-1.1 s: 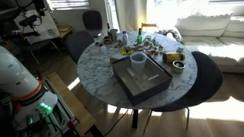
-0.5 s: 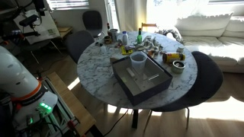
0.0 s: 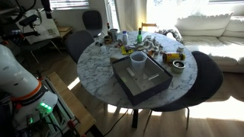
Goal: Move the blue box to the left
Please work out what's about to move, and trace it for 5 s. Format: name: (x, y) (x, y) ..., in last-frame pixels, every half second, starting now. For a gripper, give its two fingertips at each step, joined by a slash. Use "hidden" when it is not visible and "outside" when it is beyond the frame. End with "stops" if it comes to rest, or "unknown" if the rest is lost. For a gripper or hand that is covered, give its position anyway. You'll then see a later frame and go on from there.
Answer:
dark blue open box: (141, 77) (141, 77) (141, 77) (141, 77) (141, 77) (141, 77) (141, 77) (141, 77) (141, 77) (140, 77) (136, 78)
translucent plastic cup: (138, 62) (138, 62) (138, 62) (138, 62) (138, 62) (138, 62) (138, 62) (138, 62) (138, 62) (135, 62) (132, 62)
gripper: (51, 19)/(50, 15) (64, 32)/(67, 25) (79, 50)/(86, 41) (83, 64)/(94, 54) (84, 64)/(95, 53) (98, 70)/(110, 60) (108, 78)/(121, 70) (114, 79)/(123, 75) (117, 78)/(118, 78) (115, 78)/(115, 78) (107, 79)/(107, 79)

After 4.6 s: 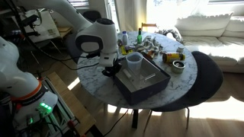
dark blue open box: (139, 77) (135, 78) (131, 79) (127, 79) (122, 77) (115, 74) (105, 65) (102, 63) (101, 61) (100, 59) (98, 58)
translucent plastic cup: (134, 62) (131, 62) (129, 62) (126, 62) (120, 60) (114, 58) (102, 53) hidden hidden hidden hidden
gripper: (113, 78)/(114, 78) (104, 79)/(104, 79) (100, 78)/(101, 77) (100, 77)/(100, 76) (96, 75)/(96, 75) (92, 73)/(92, 73) (89, 69)/(89, 69) (87, 67)/(87, 67) (91, 68)/(91, 67) (92, 68)/(92, 68) (93, 68)/(92, 65)

